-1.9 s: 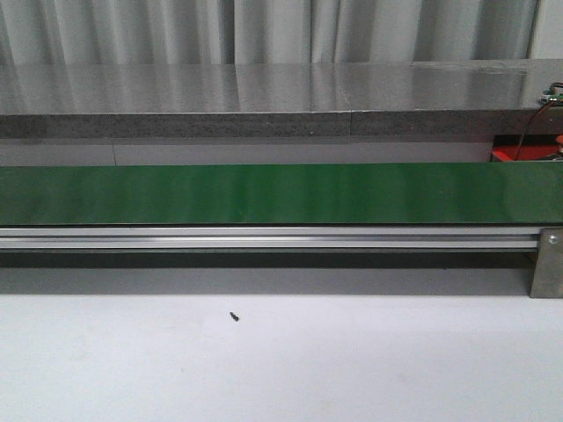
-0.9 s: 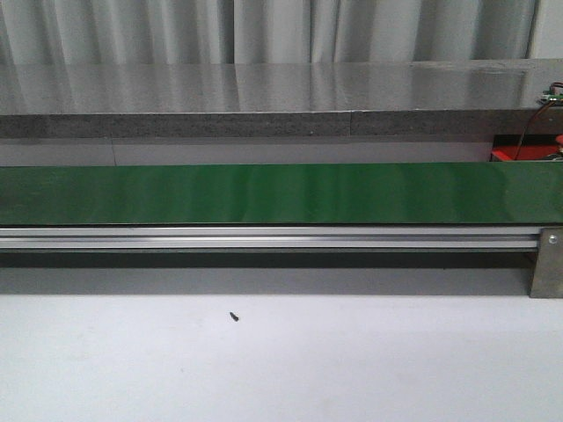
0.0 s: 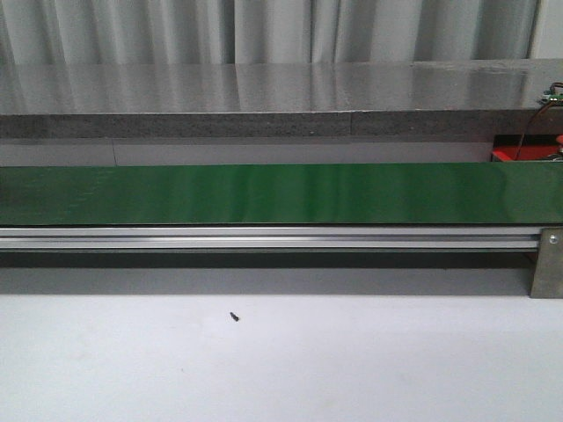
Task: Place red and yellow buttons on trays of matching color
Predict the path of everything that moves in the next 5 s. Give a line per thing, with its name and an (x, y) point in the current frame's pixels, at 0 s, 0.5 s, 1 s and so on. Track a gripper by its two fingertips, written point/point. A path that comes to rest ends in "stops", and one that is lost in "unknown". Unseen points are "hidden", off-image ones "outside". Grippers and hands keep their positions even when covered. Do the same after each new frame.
red push button: hidden hidden (7, 162) (28, 159) (56, 158) (89, 158) (118, 158) (148, 157) (176, 157) (207, 157) (239, 157)

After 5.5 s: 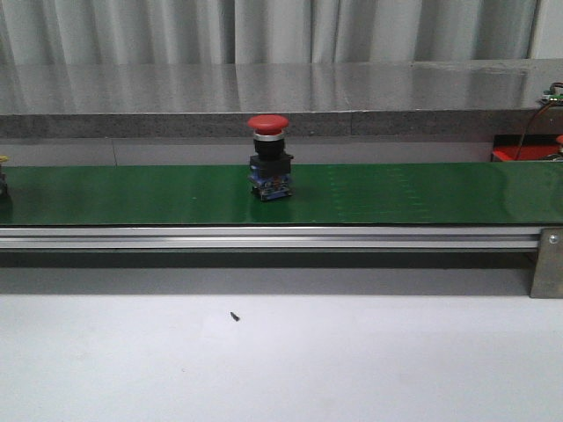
red push button: (270, 156) (302, 156) (333, 156) (364, 156) (397, 156) (432, 155) (464, 155) (483, 155) hidden hidden hidden
red push button with yellow tab: (1, 174) (15, 163) (39, 160) (69, 160) (100, 160) (134, 160) (165, 159) (194, 159) (225, 159) (256, 159) (286, 158)
robot's right gripper: outside outside outside outside outside (521, 95)/outside (460, 132)/(514, 129) (470, 139)/(501, 136) outside outside outside

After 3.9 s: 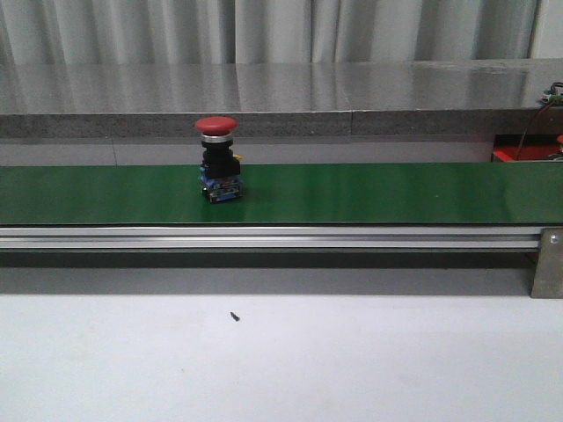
red push button with yellow tab: (219, 159) (250, 159) (280, 158) (312, 158) (345, 158) (379, 158) (413, 157) (452, 125) (492, 85) hidden hidden
robot's right gripper: outside outside outside outside outside (507, 49)/(555, 56) (436, 111)/(481, 107) (421, 164)/(458, 155) (461, 117)/(487, 113) outside outside

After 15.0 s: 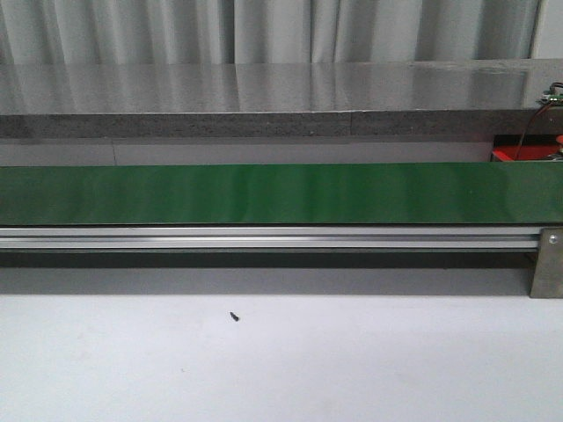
yellow push button: hidden hidden hidden hidden (2, 174) (14, 161) (38, 159) (68, 158) (100, 158) (131, 158) (160, 158)

